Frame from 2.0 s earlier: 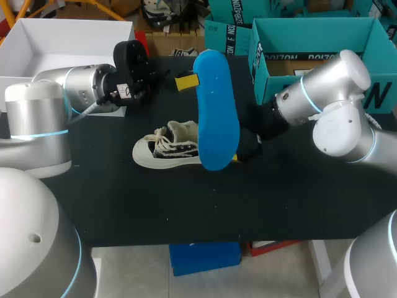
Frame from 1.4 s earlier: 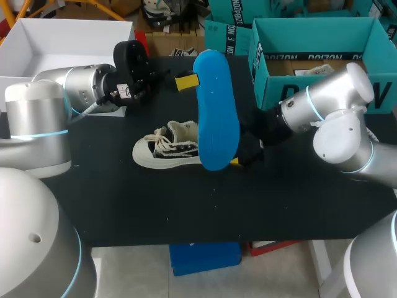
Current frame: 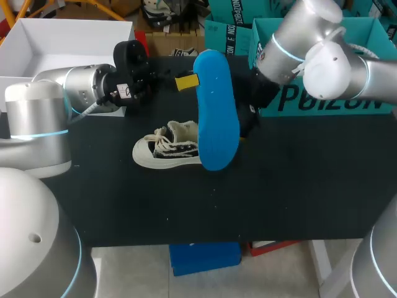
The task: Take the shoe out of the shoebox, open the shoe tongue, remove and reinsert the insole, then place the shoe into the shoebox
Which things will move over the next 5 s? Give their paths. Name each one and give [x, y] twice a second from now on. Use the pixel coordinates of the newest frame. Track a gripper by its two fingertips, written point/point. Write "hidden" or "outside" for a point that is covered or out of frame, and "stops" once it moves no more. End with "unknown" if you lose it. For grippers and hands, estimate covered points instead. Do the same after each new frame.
black and white canvas sneaker: [183, 146] [183, 146] [183, 146] [183, 146] [183, 146] [184, 145] [184, 145] [188, 140] [192, 133] [194, 126] [196, 119]
robot's right gripper: [233, 139]/[228, 117] [223, 133]/[217, 112] [208, 136]/[202, 116] [199, 140]/[193, 120] [195, 143]/[190, 124] [191, 144]/[188, 134] [191, 140]/[191, 139] [190, 139]/[190, 138] [198, 128]/[198, 127] [204, 114]/[205, 114] [210, 111]/[211, 110]

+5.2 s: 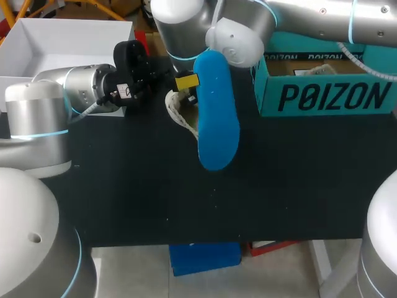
black and white canvas sneaker: [197, 115] [197, 122] [196, 129] [197, 137] stops
robot's right gripper: [210, 111]/[211, 110] [213, 120]/[214, 120] [214, 133]/[215, 133] [213, 141]/[214, 141] [205, 141]/[223, 140] [207, 127]/[236, 124] [221, 112]/[251, 113] [228, 99]/[255, 105] [230, 98]/[253, 108] [231, 95]/[251, 109] [237, 89]/[248, 108]

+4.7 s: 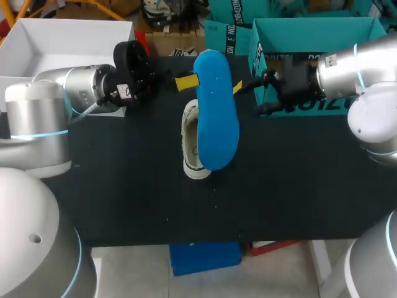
blue and white insole: [216, 112] [216, 112] [216, 112] [217, 109] [216, 106] [207, 123] [202, 131] [198, 129] [192, 138] [177, 157] [174, 162]
robot's left gripper: [200, 74]/[199, 75] [200, 74]/[199, 75] [200, 74]/[199, 75] [200, 74]/[199, 75] [202, 81]/[202, 82] [197, 115]/[197, 116] [193, 134]/[192, 135] [190, 133]/[190, 134] [195, 146]/[195, 147] [168, 191]/[167, 192] [165, 191]/[165, 191]
robot's right gripper: [234, 92]/[250, 109] [237, 87]/[246, 107] [238, 91]/[242, 112] [238, 99]/[240, 120] stops

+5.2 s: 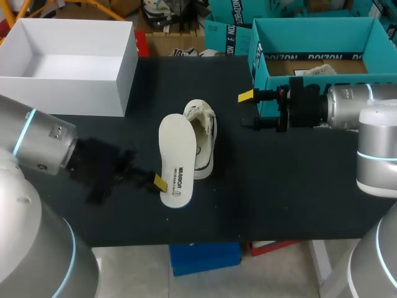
blue and white insole: [177, 159] [186, 143] [193, 132] [200, 120] stops
robot's left gripper: [169, 186]/[168, 187] [178, 171]/[177, 171] [185, 155]/[185, 155] [192, 145]/[192, 145] stops
robot's right gripper: [238, 100]/[240, 121] [238, 100]/[240, 121] [238, 100]/[240, 121] [238, 100]/[240, 121] [237, 100]/[240, 121] [230, 102]/[231, 122] [211, 102]/[215, 122] [200, 108]/[204, 125] [198, 115]/[200, 122] [199, 116]/[200, 122] [201, 119]/[201, 120]

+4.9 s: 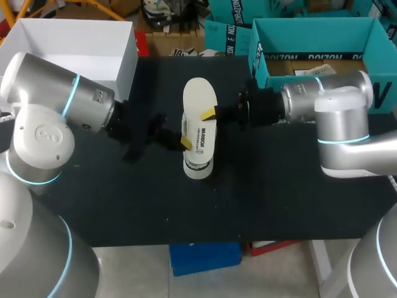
robot's left gripper: [192, 144]/[192, 145] [191, 143]/[189, 144] [190, 129]/[169, 143] [193, 117]/[159, 129] [205, 110]/[168, 118] [216, 104]/[179, 109] [213, 87]/[178, 92] [210, 72]/[177, 78] [212, 68]/[179, 74] [215, 76]/[181, 81] [215, 99]/[179, 104]

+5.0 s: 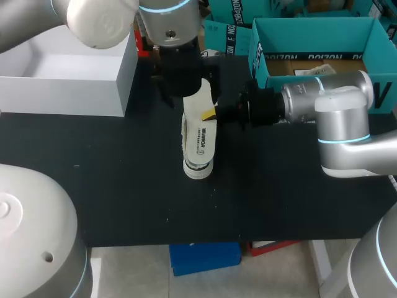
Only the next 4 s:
robot's left gripper: [215, 99]/[179, 104] [219, 118]/[181, 123] [218, 129]/[180, 133] [221, 124]/[184, 130] [204, 111]/[172, 125] [179, 115]/[154, 134] [171, 110]/[159, 133] [169, 111]/[164, 135] [169, 111]/[165, 135]

